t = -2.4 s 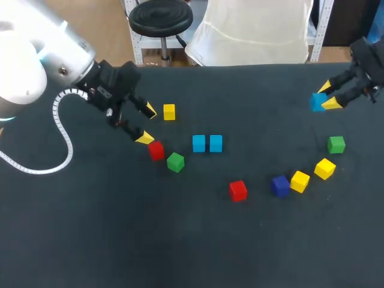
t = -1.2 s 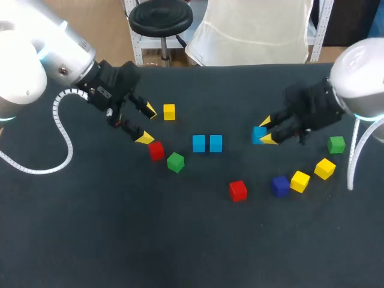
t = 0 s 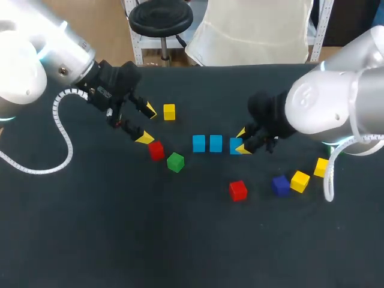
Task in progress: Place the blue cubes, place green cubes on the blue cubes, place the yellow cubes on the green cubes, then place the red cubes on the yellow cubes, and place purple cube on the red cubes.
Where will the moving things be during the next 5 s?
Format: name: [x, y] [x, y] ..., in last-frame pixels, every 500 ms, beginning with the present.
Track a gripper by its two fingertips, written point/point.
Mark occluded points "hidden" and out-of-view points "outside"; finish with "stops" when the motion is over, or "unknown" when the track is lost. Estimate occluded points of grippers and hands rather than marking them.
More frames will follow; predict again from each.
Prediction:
robot's right gripper: [239, 150]/[240, 141] [236, 149]/[236, 139] [236, 147]/[236, 138] [236, 147]/[236, 138] [236, 150]/[236, 136] [240, 148]/[241, 123] [281, 144]/[277, 116] [335, 145]/[327, 116] [351, 152]/[340, 123] [350, 159]/[338, 131] [347, 154]/[333, 127]

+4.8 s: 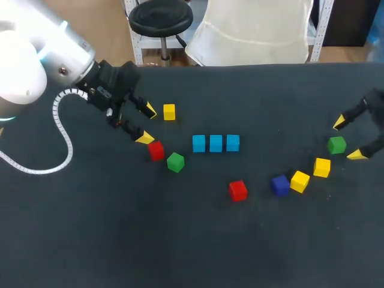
green cube: [337, 145] [337, 145] [337, 145] [334, 139] [305, 130] [267, 127] [241, 128] [228, 132] stops
robot's right gripper: [349, 156]/[336, 129] [345, 155]/[331, 128] [342, 149]/[336, 135] [340, 144]/[336, 135] [313, 131]/[312, 122] [271, 127]/[271, 117] [240, 133]/[240, 124] [231, 136]/[232, 127] stops

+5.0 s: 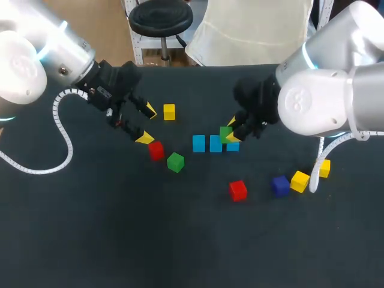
robot's left gripper: [153, 117]/[150, 140] [153, 117]/[150, 140] [153, 117]/[150, 140] [153, 117]/[150, 140] [153, 116]/[150, 140] [153, 117]/[150, 140] [153, 117]/[150, 140] [167, 130]/[150, 157] [174, 135]/[146, 158] [175, 137]/[151, 161] [179, 144]/[160, 169]
robot's right gripper: [230, 138]/[231, 129] [229, 138]/[230, 129] [229, 138]/[230, 130] [229, 140]/[231, 128] [235, 140]/[239, 115] [280, 136]/[276, 110] [286, 139]/[280, 113] stops

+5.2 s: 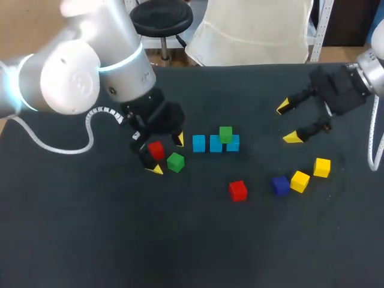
green cube: [175, 163] [175, 163] [176, 163] [179, 161] [186, 151] [196, 138] [203, 132] [206, 133] stops
robot's left gripper: [180, 146]/[160, 171] [181, 147]/[162, 171] [177, 153]/[166, 167] [178, 154]/[171, 162] [182, 142]/[178, 150] [193, 131]/[191, 139] [198, 126]/[197, 135] [203, 128]/[202, 136] stops

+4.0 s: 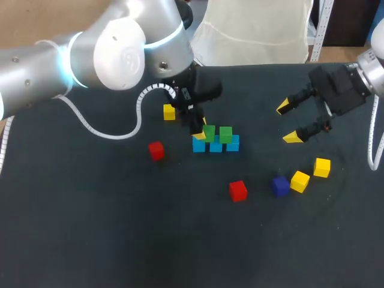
robot's left gripper: [203, 129]/[202, 137] [202, 130]/[201, 137] [202, 130]/[201, 138] [202, 129]/[201, 136] [202, 129]/[201, 136] [203, 120]/[199, 142] [184, 105]/[179, 128] [168, 101]/[161, 123] [147, 101]/[137, 123] [135, 113]/[121, 138] [134, 113]/[122, 139]
robot's right gripper: [285, 139]/[279, 113] [285, 139]/[279, 113] [285, 139]/[279, 113] [285, 139]/[279, 113] [285, 139]/[279, 113] [285, 139]/[279, 113] [285, 139]/[279, 113] [285, 139]/[279, 113] [285, 139]/[279, 113] [285, 139]/[279, 113] [306, 148]/[287, 120]

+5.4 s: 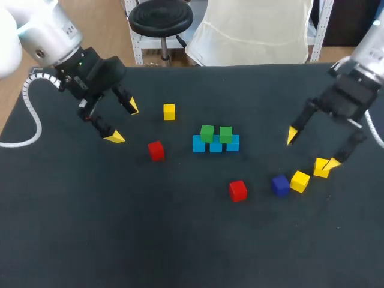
yellow cube: [299, 182] [299, 182] [299, 182] [299, 182] [299, 182] [300, 183] [301, 176] [292, 154] [271, 133] [247, 119] [227, 125]
robot's right gripper: [321, 169]/[289, 145] [313, 178]/[281, 156] [320, 187]/[289, 164] [317, 185]/[292, 168] [314, 183]/[292, 169] [312, 184]/[293, 172] [304, 179]/[294, 171] [300, 153]/[293, 144] [272, 127]/[271, 118] [250, 121]/[251, 111] [231, 127]/[232, 117]

